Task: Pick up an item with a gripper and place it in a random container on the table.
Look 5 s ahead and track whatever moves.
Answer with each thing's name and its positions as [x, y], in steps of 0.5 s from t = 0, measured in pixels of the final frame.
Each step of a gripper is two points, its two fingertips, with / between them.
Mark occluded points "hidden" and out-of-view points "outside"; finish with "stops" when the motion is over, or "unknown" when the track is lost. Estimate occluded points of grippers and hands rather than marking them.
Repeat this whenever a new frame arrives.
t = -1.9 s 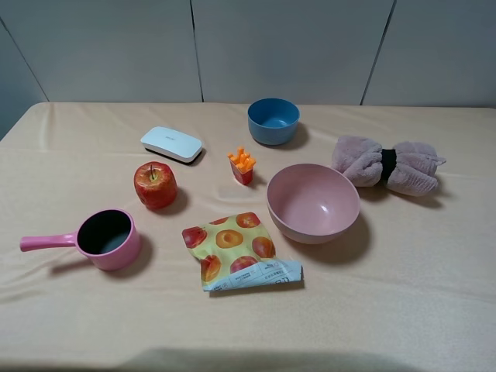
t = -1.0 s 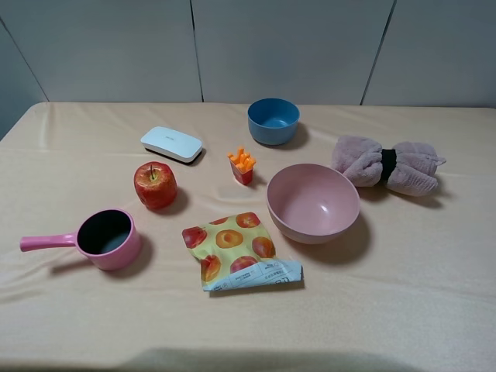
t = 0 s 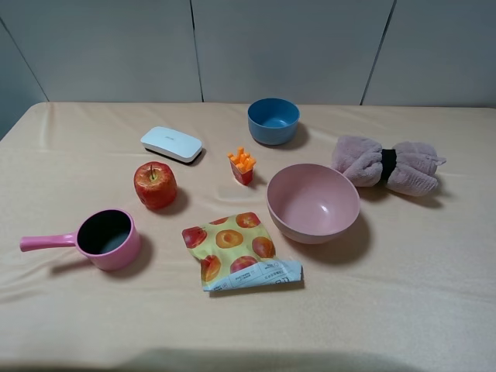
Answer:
black robot gripper: outside outside [7, 106]/[46, 118] [36, 111]/[84, 123] [66, 115]/[122, 128] [99, 120]/[151, 139] [117, 131]/[167, 153] [124, 146]/[172, 170] [129, 149]/[173, 175] [135, 165]/[177, 191] [140, 178]/[181, 204]

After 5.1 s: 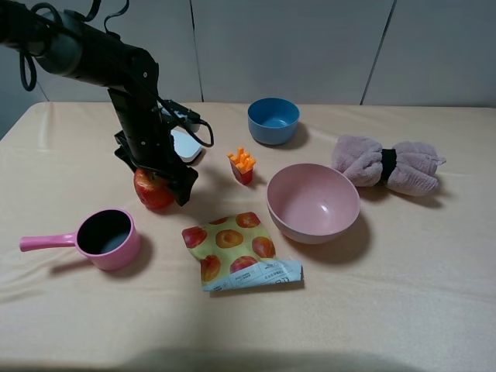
red apple: [156, 185] [158, 187] [160, 189] [159, 191] [157, 182] [155, 168] [143, 153] [127, 134] [100, 148] [76, 178] [82, 192]
black robot gripper: [142, 180]/[182, 205] [143, 181]/[182, 206] [144, 182]/[182, 206] [143, 184]/[181, 208] [142, 176]/[181, 202] [139, 162]/[180, 188] [125, 146]/[171, 175] [108, 125]/[160, 157] [79, 138]/[137, 173] [54, 168]/[113, 205] [62, 181]/[117, 216]

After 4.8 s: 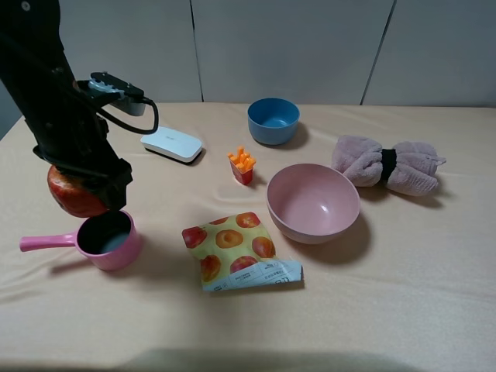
red apple: [80, 186] [84, 199] [88, 210] [94, 220] [106, 235] stops
black robot gripper: [59, 175]/[115, 210] [65, 188]/[119, 222] [70, 199]/[122, 232] [74, 203]/[125, 236] [79, 203]/[128, 237] [74, 193]/[127, 226] [44, 177]/[104, 207] [0, 147]/[56, 170] outside outside outside

